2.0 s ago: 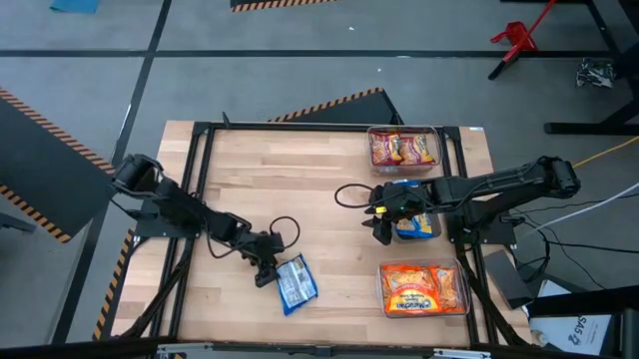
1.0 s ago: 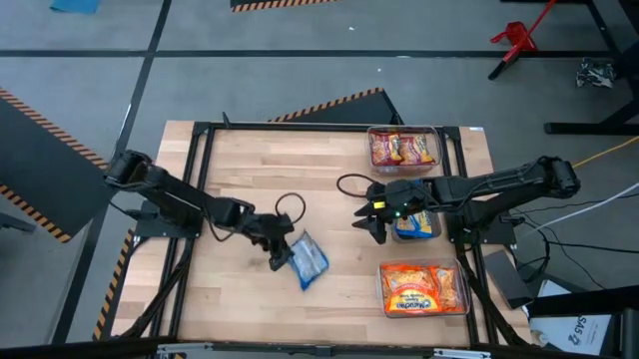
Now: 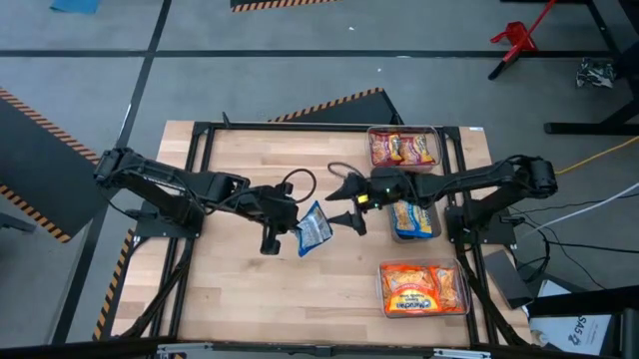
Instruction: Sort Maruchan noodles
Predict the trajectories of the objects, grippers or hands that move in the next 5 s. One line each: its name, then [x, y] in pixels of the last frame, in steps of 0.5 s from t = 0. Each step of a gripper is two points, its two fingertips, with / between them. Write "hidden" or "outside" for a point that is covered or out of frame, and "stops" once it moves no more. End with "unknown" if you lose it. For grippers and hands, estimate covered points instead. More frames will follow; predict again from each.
blue noodle packet: [313, 228] [318, 220] [318, 221] [318, 213] [368, 197] [386, 196] [397, 200] [405, 204] [410, 209] [415, 214] [417, 216]
robot's left gripper: [301, 227]/[301, 227] [306, 218]/[306, 218] [307, 216]/[307, 217] [301, 211]/[301, 213] [297, 220]/[297, 221] [300, 205]/[300, 206] [300, 203]/[300, 205] [300, 201]/[300, 203] stops
robot's right gripper: [327, 222]/[326, 202] [320, 222]/[316, 203] [315, 215]/[314, 208] [318, 207]/[318, 207] [358, 191]/[358, 191] [407, 181]/[407, 181] [404, 195]/[404, 195] [413, 230]/[413, 229] [423, 235]/[423, 221] [421, 218]/[423, 204] [420, 217]/[422, 210]

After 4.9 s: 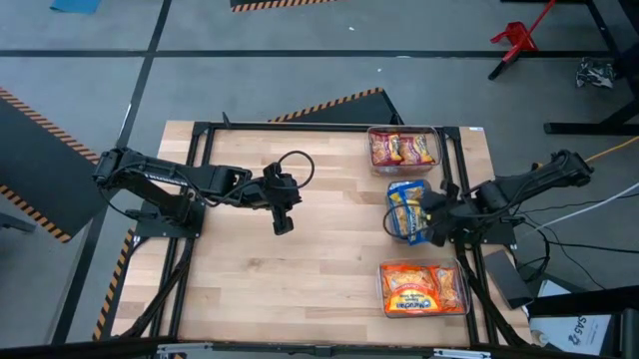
robot's left gripper: [300, 198]/[300, 200] [300, 196]/[301, 198] [308, 188]/[308, 190] [271, 151]/[271, 153] [256, 177]/[255, 179] [252, 204]/[251, 205] [252, 208]/[251, 209] [254, 204]/[254, 206] stops
robot's right gripper: [422, 218]/[424, 210] [413, 212]/[416, 205] [406, 197]/[410, 190] [433, 156]/[436, 148] [447, 157]/[448, 151] [413, 217]/[410, 210] [407, 223]/[405, 216] stops

